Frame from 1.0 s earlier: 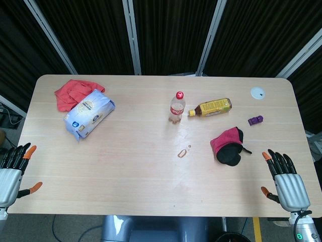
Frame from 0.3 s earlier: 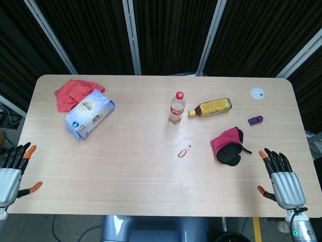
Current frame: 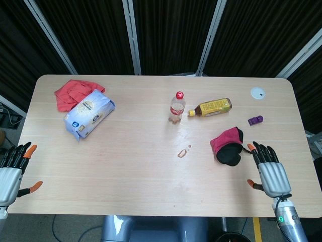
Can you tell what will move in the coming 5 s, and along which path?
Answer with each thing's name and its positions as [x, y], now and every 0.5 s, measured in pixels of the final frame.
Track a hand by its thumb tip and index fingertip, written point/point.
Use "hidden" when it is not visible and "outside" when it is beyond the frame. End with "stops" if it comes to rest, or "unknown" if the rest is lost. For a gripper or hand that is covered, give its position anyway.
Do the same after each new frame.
pink and black cloth: [228, 146] [228, 146] [228, 146] [224, 144] [202, 151] [168, 166] [181, 153] [214, 139] [183, 158] [183, 160] [219, 143]
right robot hand: [248, 180]/[248, 144] [224, 167]/[223, 135] [224, 161]/[224, 134] [225, 155]/[225, 136] [205, 157]/[202, 146] [171, 171]/[168, 161] [184, 159]/[182, 147] [215, 146]/[216, 134] [186, 164]/[184, 152] [188, 166]/[184, 152] [225, 151]/[223, 132]

